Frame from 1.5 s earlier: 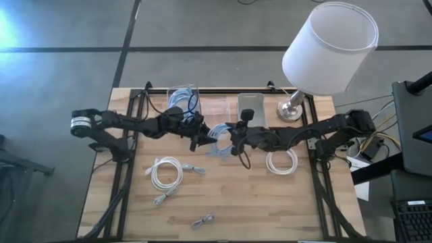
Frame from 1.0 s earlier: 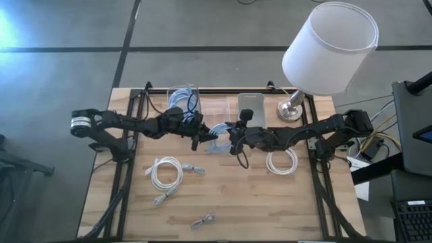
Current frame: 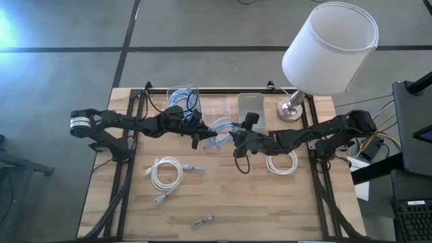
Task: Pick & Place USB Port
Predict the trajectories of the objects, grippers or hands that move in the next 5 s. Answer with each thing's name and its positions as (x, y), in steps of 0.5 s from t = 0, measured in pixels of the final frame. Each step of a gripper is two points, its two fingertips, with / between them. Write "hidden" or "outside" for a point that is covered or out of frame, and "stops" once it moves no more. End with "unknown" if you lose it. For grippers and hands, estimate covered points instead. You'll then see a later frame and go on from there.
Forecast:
coiled blue cable: (222, 132) (209, 122) (196, 111) (185, 103) stops
robot's left gripper: (217, 132)/(217, 132) (214, 125)/(214, 125) (189, 110)/(189, 111) (185, 104)/(185, 105) (191, 109)/(192, 110) (183, 109)/(186, 111) (176, 101)/(179, 104) (186, 114)/(188, 118) (184, 139)/(183, 145) (175, 158)/(175, 163) (171, 160)/(171, 164)
robot's right gripper: (230, 131)/(232, 123) (233, 134)/(235, 126) (237, 134)/(240, 126) (236, 135)/(239, 127) stops

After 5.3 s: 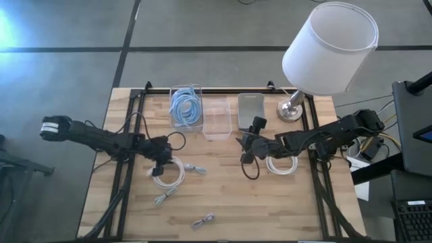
coiled white cable: (167, 172) (186, 159) (201, 134) (215, 119) (214, 112) (214, 114) stops
robot's left gripper: (173, 161)/(173, 162) (187, 147)/(187, 148) (197, 122)/(198, 123) (213, 106)/(214, 107) (210, 97)/(211, 98) (207, 100)/(207, 102) (212, 98)/(213, 103) (216, 102)/(217, 108) (216, 107)/(217, 113) (210, 106)/(212, 111) (207, 110)/(209, 115)
robot's right gripper: (236, 137)/(239, 130) (236, 137)/(239, 130) (237, 138)/(240, 130) (237, 138)/(240, 130) (239, 139)/(242, 132) (239, 139)/(242, 132) (239, 139)/(242, 132) (239, 139)/(242, 132) (248, 146)/(250, 139) (276, 154)/(280, 148) (284, 160)/(288, 154)

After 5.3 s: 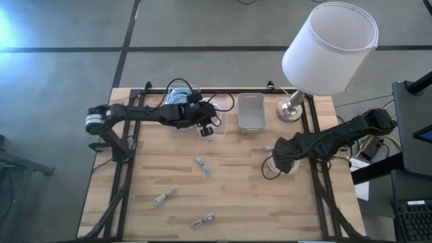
coiled white cable: (283, 161) (283, 160) (281, 162) (263, 154) (249, 148) (239, 143) (234, 140) stops
robot's left gripper: (209, 109)/(210, 114) (209, 109)/(211, 114) (209, 109)/(211, 114) (217, 126)/(218, 130) (229, 131)/(230, 134) (225, 135)/(226, 138) (223, 133)/(224, 137) (222, 130)/(223, 136) (221, 128)/(223, 136) (224, 130)/(227, 137) (225, 131)/(226, 134)
robot's right gripper: (285, 158)/(289, 152) (291, 155)/(295, 150) (287, 156)/(290, 152) (272, 147)/(273, 146) (249, 139)/(250, 139) (239, 130)/(239, 130) stops

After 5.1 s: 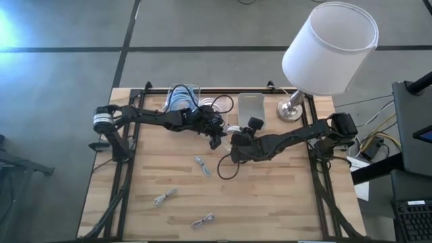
coiled white cable: (236, 140) (235, 138) (234, 134) (215, 111) (216, 117) (217, 121) stops
robot's left gripper: (225, 132)/(226, 134) (226, 131)/(226, 134) (224, 126)/(225, 129) (203, 106)/(205, 109) (207, 115)/(208, 117) (205, 118)/(208, 122) (205, 113)/(209, 119) (206, 126)/(208, 133) (201, 151)/(200, 158) (201, 158)/(199, 164) (200, 158)/(199, 164)
robot's right gripper: (239, 130)/(240, 128) (236, 131)/(239, 127) (246, 133)/(248, 127) (256, 129)/(260, 123) (261, 129)/(264, 124) (258, 130)/(261, 125) (258, 131)/(261, 126) (257, 131)/(260, 126) (253, 130)/(256, 125) stops

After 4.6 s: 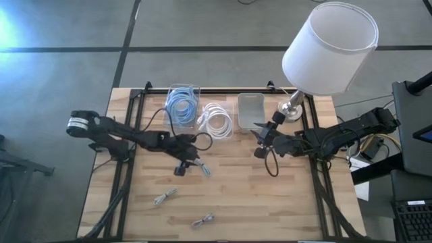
small bundled gray cable: (203, 167) (203, 166) (206, 164) (214, 160) (222, 150) (230, 140) (233, 140) (234, 142) (234, 142) (234, 142) (243, 127)
robot's left gripper: (200, 158)/(198, 165) (201, 158)/(199, 164) (202, 156)/(200, 162) (209, 156)/(209, 158) (225, 140)/(225, 143) (225, 133)/(225, 136) (228, 137)/(228, 140) stops
robot's right gripper: (251, 129)/(254, 124) (251, 129)/(254, 124) (251, 129)/(254, 124) (250, 130)/(252, 124) (239, 145)/(241, 136) (237, 150)/(238, 140) (237, 149)/(238, 139) (238, 146)/(238, 141) (238, 144)/(238, 143) (238, 144)/(238, 143) (247, 129)/(247, 129)

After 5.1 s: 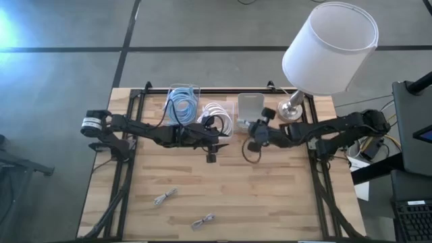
small bundled gray cable: (246, 124) (252, 108) (252, 110) (251, 112) (250, 113) (249, 113) hidden hidden hidden (248, 115) (248, 115)
robot's left gripper: (228, 136)/(228, 143) (228, 136)/(228, 143) (228, 136)/(228, 143) (227, 136)/(228, 144) (226, 137)/(227, 144) (224, 137)/(224, 145) (209, 142)/(210, 150) (194, 164)/(194, 171) (174, 184)/(176, 191) (169, 192)/(172, 198) (169, 191)/(173, 197)
robot's right gripper: (248, 125)/(249, 124) (256, 110)/(257, 110) (251, 114)/(251, 114) (247, 112)/(248, 112) (245, 112)/(248, 108) (246, 113)/(250, 109) (243, 114)/(248, 110) (243, 115)/(246, 111) (242, 115)/(246, 111) (230, 104)/(234, 100) (224, 108)/(227, 103)

